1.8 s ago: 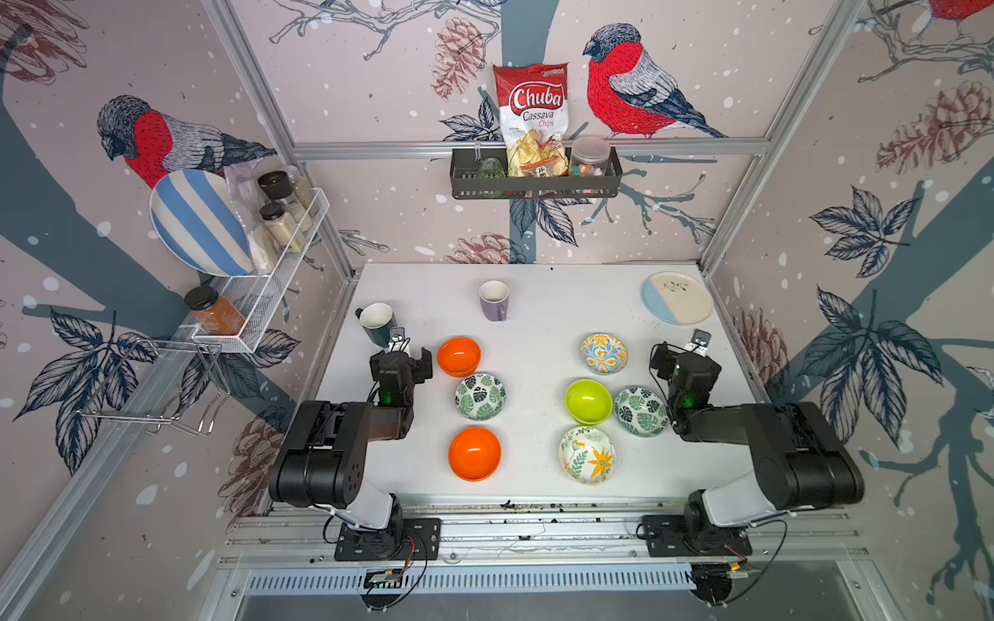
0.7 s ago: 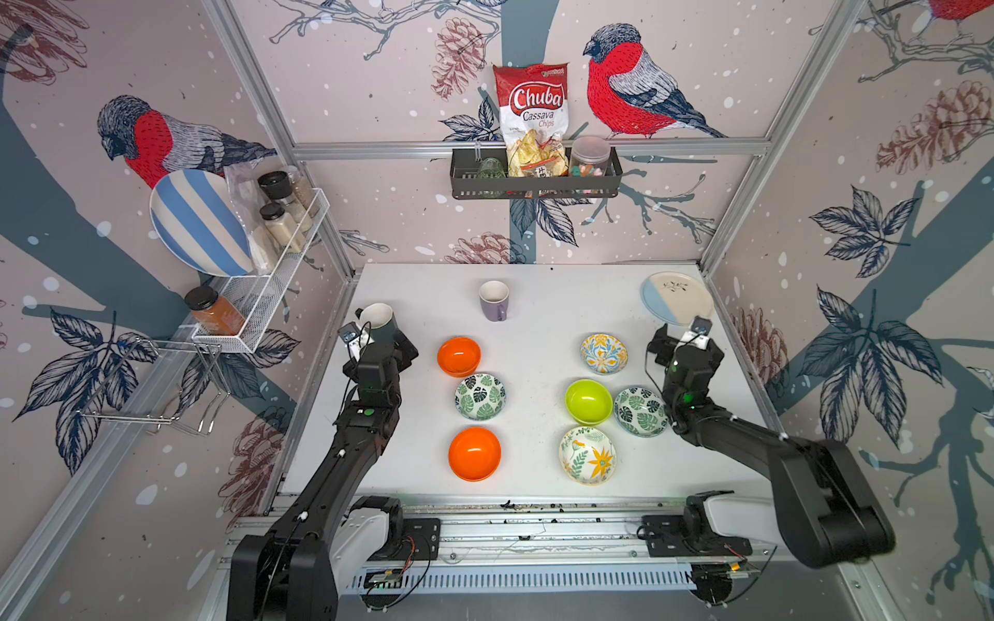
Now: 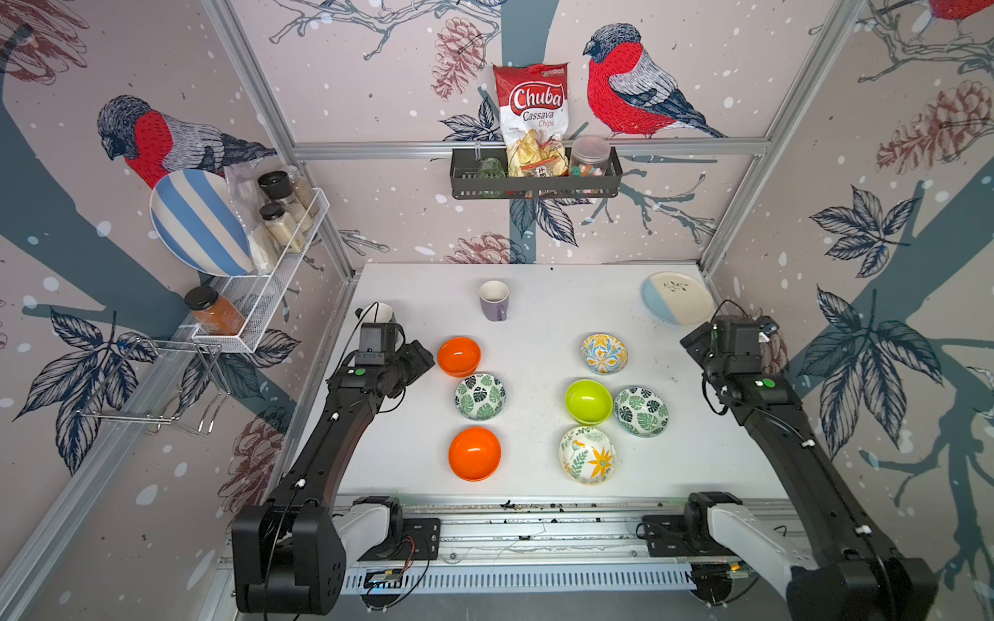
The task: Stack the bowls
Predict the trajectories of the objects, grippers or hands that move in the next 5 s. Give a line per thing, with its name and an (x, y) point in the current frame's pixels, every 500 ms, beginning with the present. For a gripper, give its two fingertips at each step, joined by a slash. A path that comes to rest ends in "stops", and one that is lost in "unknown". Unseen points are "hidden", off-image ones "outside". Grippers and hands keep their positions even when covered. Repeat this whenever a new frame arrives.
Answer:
green leaf-patterned bowl: (641, 411) (641, 411) (640, 411) (647, 401) (620, 372) (557, 371) (523, 385) (516, 390) (516, 392) (508, 392) (495, 389)
robot's left gripper: (407, 374)/(430, 355) (414, 386)/(436, 368) (410, 386)/(433, 369) (408, 388)/(431, 370) (414, 374)/(434, 361) (460, 363)/(479, 359) (484, 384)/(496, 383) (488, 386)/(494, 385) (488, 388)/(492, 388) (490, 390)/(491, 390) (465, 383)/(466, 382)
robot's right gripper: (698, 332)/(724, 360) (664, 408)/(682, 424) (661, 425)/(667, 430) (664, 420)/(665, 422) (673, 373)/(674, 374) (571, 368)/(572, 368) (541, 378)/(543, 378) (538, 382)/(540, 382) (537, 383)/(538, 383) (537, 384)/(542, 384) (566, 350)/(593, 357)

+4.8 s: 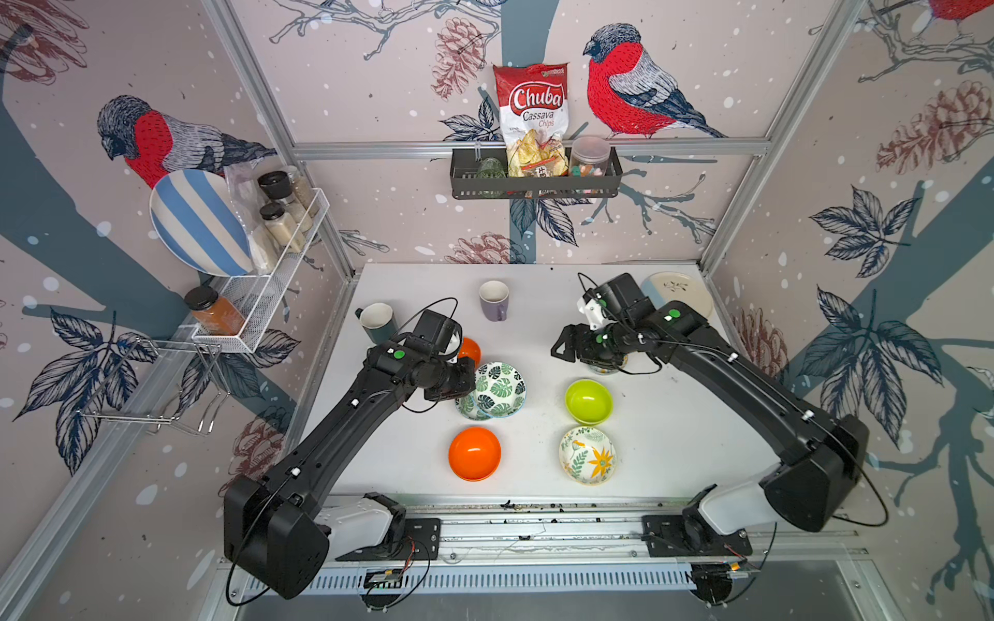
robot's left gripper: (473, 386)/(474, 386) (460, 386)/(461, 386) (460, 393)/(461, 393) (461, 395)/(462, 395) (462, 398)/(463, 397) (463, 398)/(464, 398) (453, 399)/(469, 388) (440, 384)/(459, 374) (433, 391)/(454, 380) stops
robot's right gripper: (552, 354)/(579, 359) (569, 356)/(595, 363) (569, 359)/(594, 365) (565, 364)/(590, 369) (565, 364)/(590, 369) (562, 365)/(587, 370) (562, 367)/(588, 372) (599, 342)/(621, 351) (634, 345)/(649, 354) (621, 355)/(633, 362) (622, 361)/(626, 364)

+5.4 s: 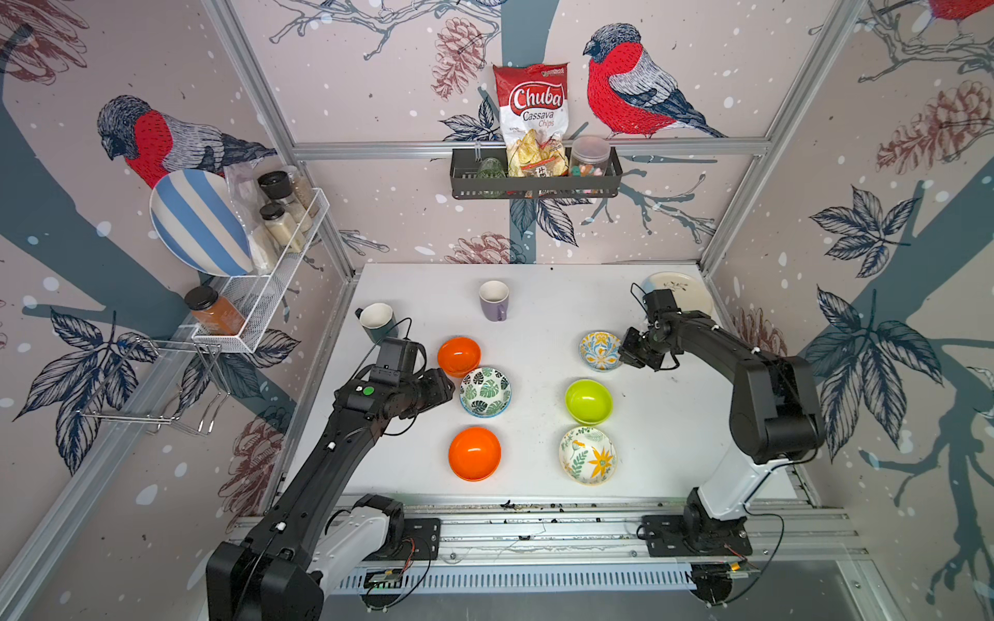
blue and yellow patterned bowl: (601, 349) (609, 334) (560, 347) (514, 369) (500, 376) (494, 379) (489, 380) stops
robot's left gripper: (431, 397)/(453, 386) (432, 394)/(453, 384) (449, 367)/(467, 359) (465, 366)/(479, 361) (466, 376)/(476, 373) (472, 379)/(473, 379) (464, 381)/(465, 381) stops
robot's right gripper: (621, 359)/(623, 360) (628, 344)/(629, 345) (588, 347)/(589, 347) (536, 368)/(537, 369) (522, 371)/(523, 372) (520, 373)/(521, 373) (518, 359)/(544, 361) (548, 355)/(574, 360) stops

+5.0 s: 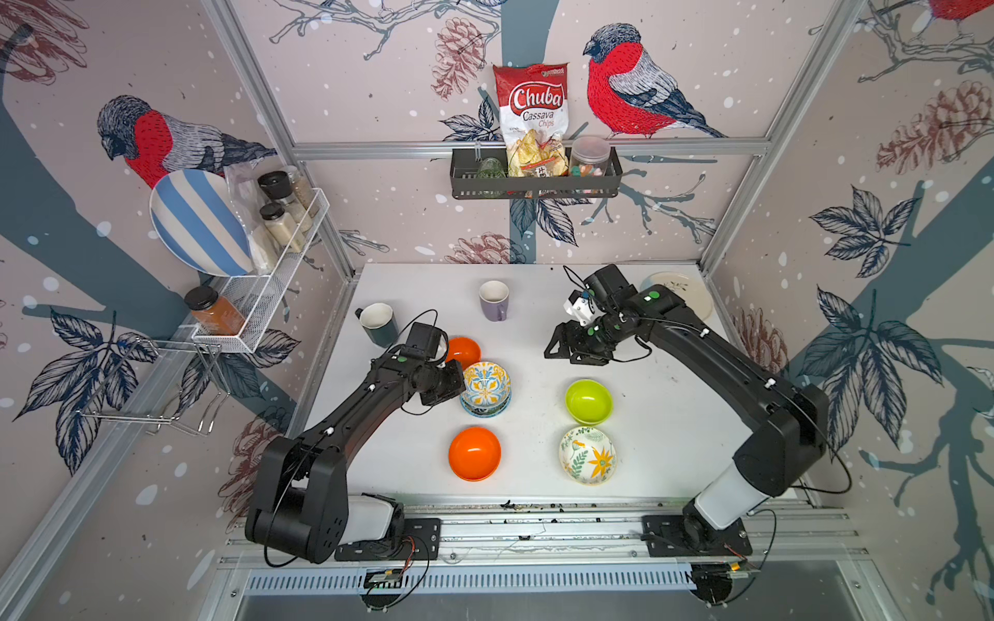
robot's left gripper: (462, 388)/(463, 388) (462, 392)/(463, 391) (463, 391)/(464, 390) (464, 390)/(465, 390) (462, 392)/(469, 389) (460, 391)/(468, 387) (447, 389)/(462, 382) (439, 394)/(457, 386) (439, 400)/(456, 392) stops
robot's right gripper: (546, 356)/(570, 361) (546, 356)/(570, 362) (546, 358)/(571, 363) (546, 359)/(571, 364) (546, 360)/(571, 365) (546, 360)/(570, 365) (560, 359)/(585, 364) (598, 404)/(618, 409) (604, 440)/(620, 444) (606, 449)/(615, 451) (605, 451)/(606, 451)

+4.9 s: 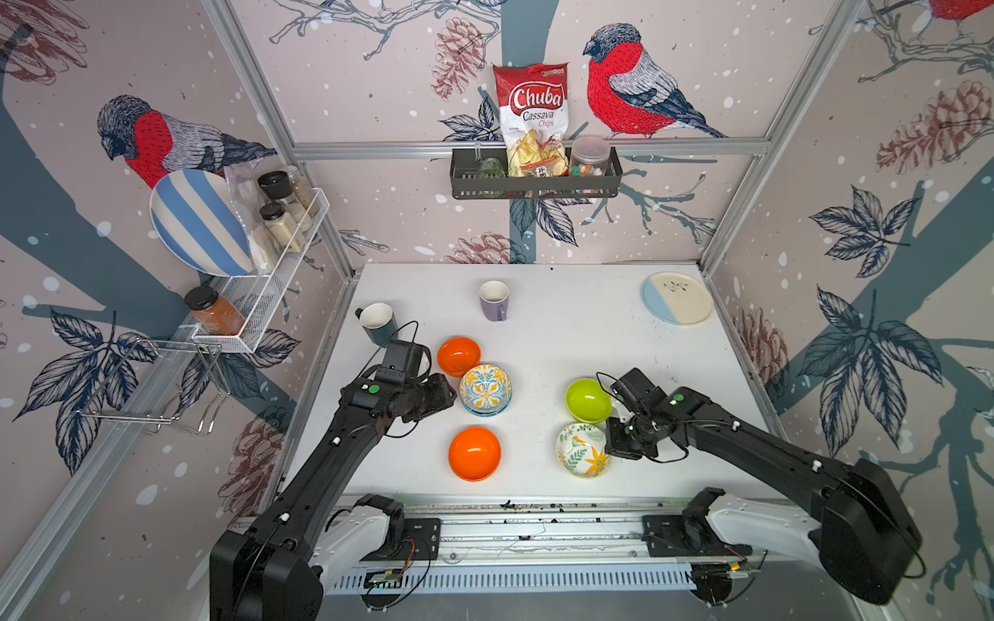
white bowl with yellow flower: (582, 449) (571, 438) (550, 382) (525, 369) (507, 373) (498, 377) (493, 378) (486, 376) stops
robot's left gripper: (437, 402)/(455, 394) (436, 402)/(454, 394) (445, 385)/(463, 376) (465, 362)/(479, 356) (470, 372)/(480, 369) (474, 377)/(474, 377) (469, 377)/(470, 377) (461, 375)/(462, 374) (457, 374)/(458, 374) (460, 378)/(461, 378) (463, 381)/(464, 381)
robot's right gripper: (607, 451)/(610, 452) (598, 444)/(599, 444) (575, 380)/(576, 380) (552, 366)/(553, 366) (530, 369)/(532, 369) (522, 372)/(523, 373) (509, 373)/(532, 374) (541, 341)/(574, 346) (563, 339)/(595, 346) stops

